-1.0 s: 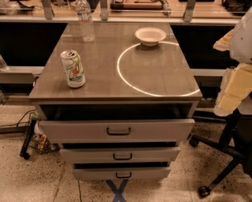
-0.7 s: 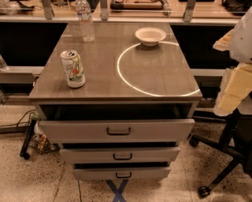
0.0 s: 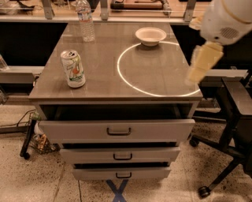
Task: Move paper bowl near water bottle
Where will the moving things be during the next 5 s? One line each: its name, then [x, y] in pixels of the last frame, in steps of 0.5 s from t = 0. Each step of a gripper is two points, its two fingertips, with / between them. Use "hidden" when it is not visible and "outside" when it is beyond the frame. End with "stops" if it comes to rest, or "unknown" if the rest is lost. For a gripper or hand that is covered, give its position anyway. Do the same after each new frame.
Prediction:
white paper bowl: [150, 36] [150, 36] [150, 36] [150, 36] [150, 36] [150, 36] [150, 36] [150, 36] [151, 36] [149, 35] [153, 13]
robot gripper with yellow fingers: [190, 83]/[190, 26] [177, 70]/[181, 14] [165, 61]/[172, 10] [152, 54]/[163, 9] [147, 53]/[160, 12] [145, 55]/[159, 17] [143, 55]/[157, 21] [142, 50]/[153, 25] [144, 41]/[147, 36] [144, 33]/[146, 29] [147, 9]/[149, 6]

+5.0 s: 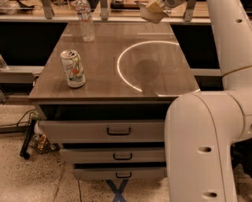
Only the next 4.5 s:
white paper bowl: [153, 13] [149, 14] [139, 17] [130, 22] [121, 28] [112, 33] [109, 35] stops
robot gripper with yellow fingers: [147, 9]/[149, 6] [143, 11]/[145, 8] [133, 15]/[135, 12] [124, 20]/[126, 17] [116, 26]/[117, 23] [107, 32]/[109, 29] [104, 36]/[106, 31] [104, 41]/[107, 27] [108, 54]/[113, 16] [116, 47]/[126, 6]

